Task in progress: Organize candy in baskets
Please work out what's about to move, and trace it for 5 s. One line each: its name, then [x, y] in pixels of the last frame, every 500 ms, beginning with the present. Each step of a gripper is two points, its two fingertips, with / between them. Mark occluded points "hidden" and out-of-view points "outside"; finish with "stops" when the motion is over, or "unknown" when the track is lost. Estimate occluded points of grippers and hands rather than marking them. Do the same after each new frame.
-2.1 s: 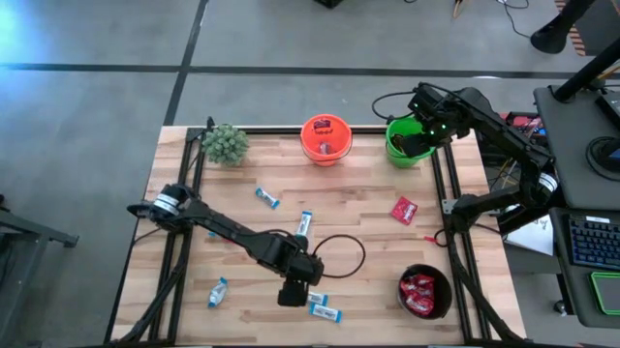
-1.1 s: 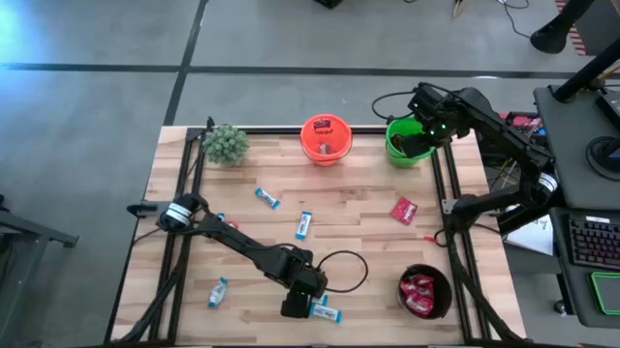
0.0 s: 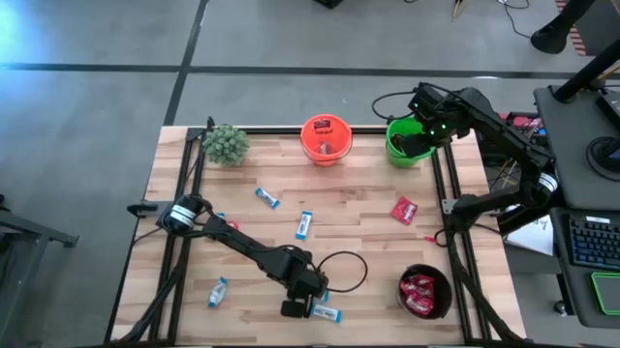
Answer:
blue and white candy bar: [313, 295] hidden hidden hidden hidden hidden [308, 218] [308, 190] [316, 166] [316, 161] [317, 161]
robot's left gripper: [303, 291]/[302, 293] [303, 292]/[303, 293] [302, 291]/[302, 291] [297, 286]/[297, 286] [293, 274]/[293, 274] [296, 245]/[296, 245] [296, 220]/[296, 220] [295, 192]/[295, 192] [307, 167]/[307, 167] stops
robot's right gripper: [420, 148]/[428, 145] [420, 148]/[428, 145] [421, 148]/[428, 145] [418, 155]/[426, 152] [419, 159]/[426, 156] [420, 170]/[425, 167] [392, 184]/[397, 180] [356, 184]/[357, 176] [329, 174]/[331, 165] [317, 173]/[319, 163] [315, 166]/[319, 156]

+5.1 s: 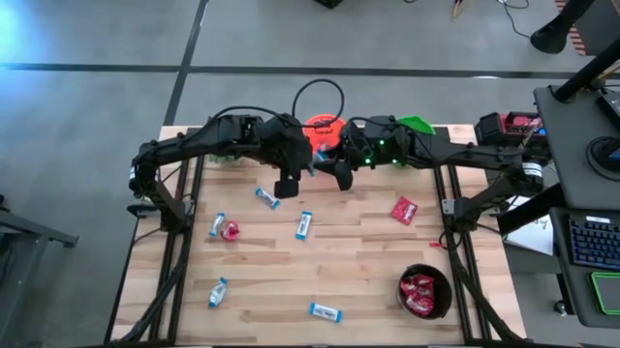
blue and white candy bar: [317, 161] [319, 160] [324, 156] [333, 147] [340, 133] [347, 120] [344, 117] [332, 136] [326, 148] stops
robot's left gripper: [308, 168]/[308, 168] [308, 168]/[308, 168] [301, 161]/[301, 164] [286, 145]/[286, 155] [279, 137]/[281, 147] [266, 122]/[268, 131] [258, 113]/[261, 122] [258, 113]/[261, 122] [254, 115]/[257, 124] [256, 130]/[259, 139] [251, 118]/[255, 127]
robot's right gripper: [315, 165]/[319, 156] [316, 159]/[316, 158] [318, 160]/[319, 160] [332, 147]/[332, 146] [344, 126]/[344, 126] [347, 116]/[347, 116] [340, 117]/[340, 117] [335, 118]/[336, 117] [333, 119]/[338, 113] [333, 121]/[337, 115] [332, 136]/[334, 130]

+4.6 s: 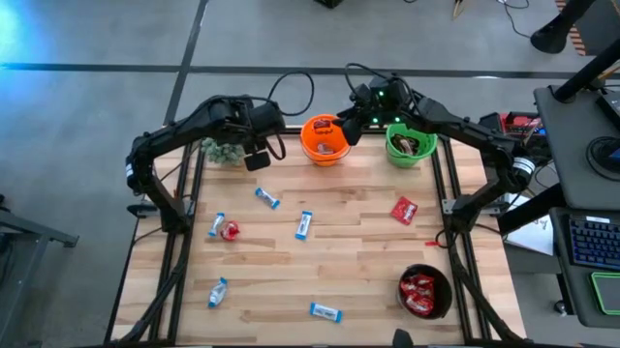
robot's left gripper: [255, 130]/[258, 139] [250, 116]/[254, 125] [241, 131]/[243, 141] [236, 137]/[239, 145] [237, 147]/[239, 156] [226, 157]/[227, 169] [202, 159]/[207, 169] [196, 180]/[202, 188] [210, 197]/[216, 204] [214, 208]/[219, 215] [221, 222]/[225, 229]
robot's right gripper: [333, 121]/[337, 116] [331, 139]/[333, 133] [327, 142]/[330, 137] [319, 143]/[321, 138] [315, 153]/[317, 148] [313, 158]/[315, 153] [311, 166]/[314, 160] stops

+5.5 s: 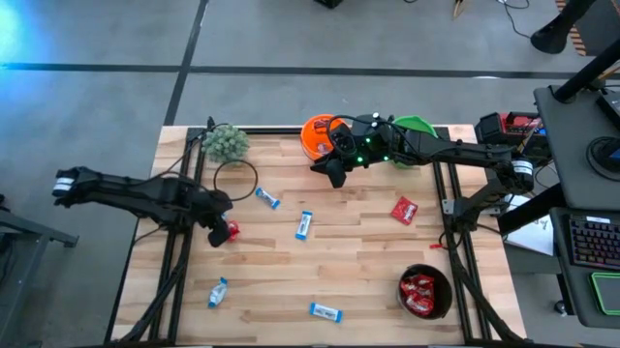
red candy packet: [230, 230] hidden hidden hidden hidden [247, 223] [257, 214] [275, 188] [286, 168] [290, 161] [293, 160]
robot's left gripper: [225, 226]/[230, 234] [227, 226]/[231, 235] [226, 226]/[231, 236] [224, 227]/[230, 237] [233, 233]/[234, 235] [242, 230]/[242, 230] [257, 220]/[257, 220] [274, 192]/[274, 192] [284, 167]/[284, 167] [289, 165]/[289, 165] [295, 162]/[295, 162]
robot's right gripper: [312, 167]/[315, 163] [312, 167]/[315, 163] [312, 168]/[315, 163] [311, 170]/[314, 165] [311, 170]/[314, 165] [311, 170]/[314, 165] [311, 171]/[314, 165] [305, 166]/[311, 161] [298, 166]/[304, 162] [296, 163]/[303, 158] [295, 162]/[300, 158]

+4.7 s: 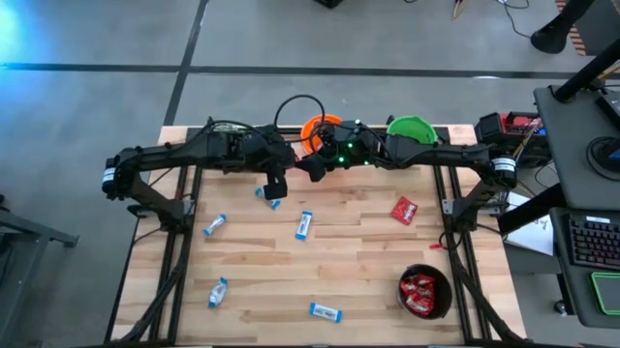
robot's left gripper: [291, 164]/[291, 164] [298, 162]/[298, 162] [298, 163]/[298, 163] [296, 155]/[297, 164] [288, 149]/[290, 162] [280, 140]/[283, 154] [267, 136]/[270, 149] [262, 137]/[265, 150] [259, 139]/[261, 151] [259, 139]/[261, 152] [251, 141]/[253, 154]
robot's right gripper: [295, 163]/[302, 159] [296, 161]/[300, 158] [298, 160]/[298, 160] [299, 161]/[299, 161] [322, 175]/[322, 175] [353, 167]/[353, 166] [377, 179]/[377, 179] [390, 215]/[390, 215] [410, 261]/[410, 261] [423, 292]/[424, 292] [417, 293]/[426, 289]

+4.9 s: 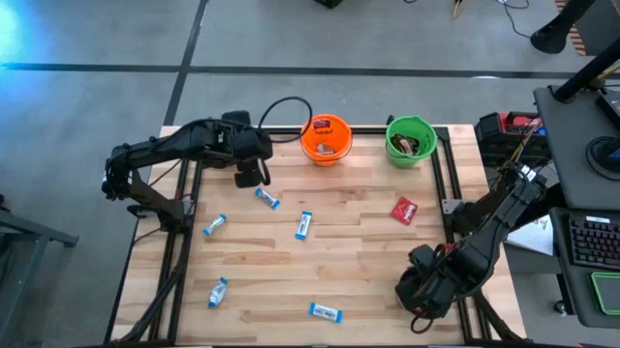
blue and white candy bar: [303, 225] [303, 225] [303, 225] [303, 225] [303, 225] [303, 225] [303, 225] [305, 225] [311, 221] [320, 213] [328, 205]
robot's left gripper: [254, 140]/[257, 153] [241, 150]/[243, 163] [234, 148]/[237, 161] stops
robot's right gripper: [419, 294]/[427, 291] [388, 259]/[399, 256] [362, 233]/[371, 229] [313, 217]/[321, 212] [305, 217]/[315, 214] [302, 216]/[312, 214] [298, 219]/[308, 218] [301, 224]/[312, 222] [310, 227]/[312, 226] [312, 223]/[312, 223] [319, 204]/[319, 204]

